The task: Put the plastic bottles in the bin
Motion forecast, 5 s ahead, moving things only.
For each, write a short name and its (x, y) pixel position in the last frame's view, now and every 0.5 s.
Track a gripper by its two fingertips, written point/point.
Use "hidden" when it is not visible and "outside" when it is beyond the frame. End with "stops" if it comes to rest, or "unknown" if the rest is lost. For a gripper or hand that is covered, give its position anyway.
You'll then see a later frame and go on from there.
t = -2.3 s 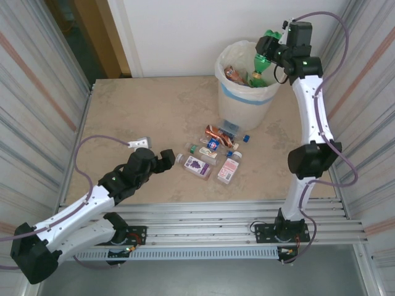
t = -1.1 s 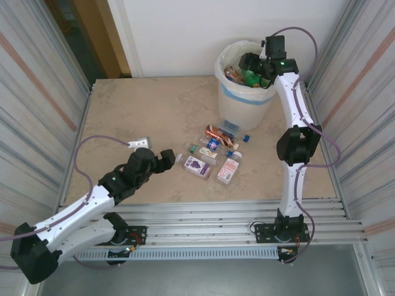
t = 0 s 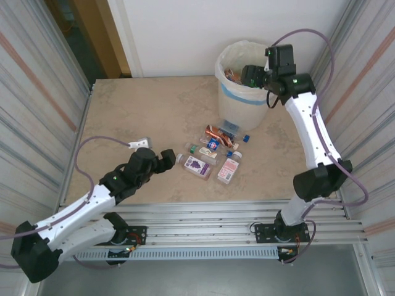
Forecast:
purple grape-label bottle: (194, 166) (194, 166) (194, 166) (194, 166) (194, 166) (191, 167) (188, 169) (187, 169) (188, 169) (184, 169) (179, 167)
robot's left gripper: (151, 159)/(171, 153) (167, 168)/(187, 160) (176, 173)/(194, 164) (181, 172)/(199, 162) (184, 171)/(202, 161) (184, 171)/(201, 162) (175, 175)/(193, 166) (175, 171)/(196, 164) (177, 173)/(197, 167) (177, 176)/(192, 172) (172, 175)/(185, 172)
robot's right gripper: (249, 74)/(273, 78) (262, 111)/(286, 116) (260, 128)/(284, 134) (260, 131)/(283, 137) (260, 131)/(283, 136) (259, 131)/(282, 136) (258, 131)/(281, 137) (256, 132)/(279, 137) (256, 132)/(279, 137) (256, 132)/(279, 137) (252, 132)/(274, 137)

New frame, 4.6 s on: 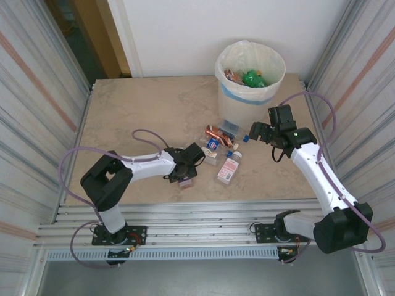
purple grape-label bottle: (183, 170) (178, 166) (178, 150) (187, 144) (189, 144) (200, 126) (210, 107) (225, 85) (251, 54) (245, 62) (248, 68)
robot's left gripper: (177, 176)/(190, 172) (170, 171)/(184, 169) (171, 156)/(185, 159) (181, 147)/(194, 154) (182, 148)/(195, 155) (183, 147)/(195, 154) (176, 141)/(197, 153) (166, 140)/(187, 152) (161, 142)/(183, 152) (158, 142)/(180, 150) (157, 143)/(179, 150)
robot's right gripper: (256, 132)/(279, 137) (248, 130)/(270, 135) (207, 125)/(226, 125) (185, 133)/(199, 132) (182, 134)/(192, 134) (184, 137)/(190, 136) (193, 127)/(200, 128) (238, 66)/(245, 69) (259, 41)/(265, 46) (252, 50)/(258, 56) (260, 45)/(273, 55)

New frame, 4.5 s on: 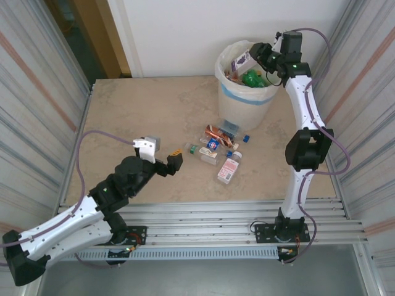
purple grape-label bottle: (245, 62) (248, 68) (251, 75) (254, 82) stops
pink-label bottle: (229, 168) (229, 168) (229, 168) (229, 168) (229, 168) (229, 168) (229, 168) (233, 168) (238, 163) (251, 137) (264, 111)
robot's left gripper: (158, 142)/(180, 150) (157, 143)/(179, 150) (154, 143)/(176, 149) (146, 146)/(168, 146) (144, 151)/(166, 148) (141, 155)/(162, 150) (140, 156)/(161, 150) (140, 157)/(160, 151) stops
robot's right gripper: (252, 51)/(258, 56) (260, 45)/(273, 55) (264, 57)/(281, 65) (244, 122)/(267, 126) (222, 164)/(244, 167) (215, 168)/(237, 172) (217, 169)/(236, 173) (226, 171)/(240, 174) (230, 168)/(243, 171) (247, 147)/(262, 151) (262, 121)/(278, 125)

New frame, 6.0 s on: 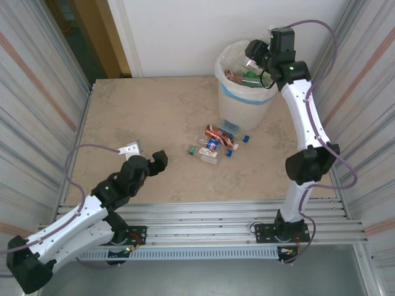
pink-label bottle: (259, 53) (248, 58) (243, 61) (238, 65) stops
clear bottle with green neck band: (203, 154) (203, 154) (203, 154) (203, 154) (203, 154) (203, 154) (203, 154) (203, 154) (199, 156) (194, 158) (191, 159)
robot's left gripper: (142, 159)/(162, 153) (142, 159)/(162, 153) (142, 159)/(162, 153) (141, 159)/(161, 153) (138, 160)/(158, 154) (134, 162)/(154, 154) (132, 169)/(151, 159) stops
robot's right gripper: (252, 49)/(264, 57) (242, 51)/(253, 60) (234, 54)/(247, 64) (236, 53)/(252, 64) (217, 75)/(242, 76) (202, 129)/(224, 122) (194, 155)/(212, 144) (196, 162)/(212, 149) (194, 165)/(209, 154) (189, 164)/(200, 154) (187, 165)/(195, 158)

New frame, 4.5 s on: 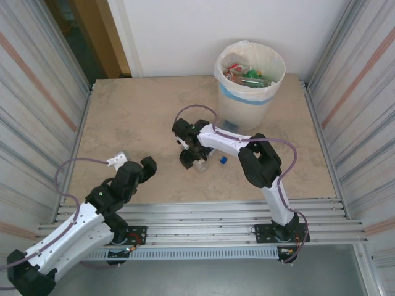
clear bottle with green neck band: (194, 158) (191, 159) (215, 120) (239, 82) (263, 43) (262, 53) (261, 63) (260, 66) hidden hidden (260, 66)
robot's right gripper: (189, 164)/(201, 154) (187, 165)/(195, 158) (185, 135)/(195, 130) (225, 84)/(237, 82) (255, 52)/(269, 51) (258, 63)/(270, 60) (260, 65)/(276, 59) (254, 66)/(272, 59) (234, 68)/(258, 60) (214, 110)/(237, 101) (210, 136)/(230, 127)

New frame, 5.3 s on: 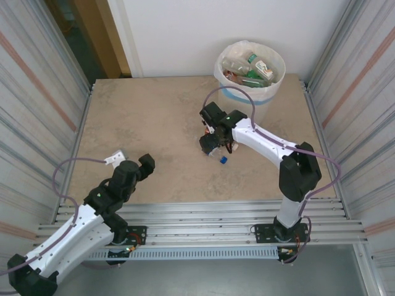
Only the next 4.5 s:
blue-label Pepsi bottle: (211, 150) (211, 150) (210, 148) (206, 146) (201, 144) (196, 142) (221, 97) (254, 64) (261, 58) (259, 62)
robot's right gripper: (208, 146)/(225, 137) (205, 155)/(220, 146) (200, 154)/(214, 145) (197, 156)/(208, 149) (194, 159)/(201, 155) (190, 149)/(198, 145) (208, 102)/(218, 99) (251, 56)/(262, 55) (252, 58)/(261, 58) (245, 66)/(262, 63)

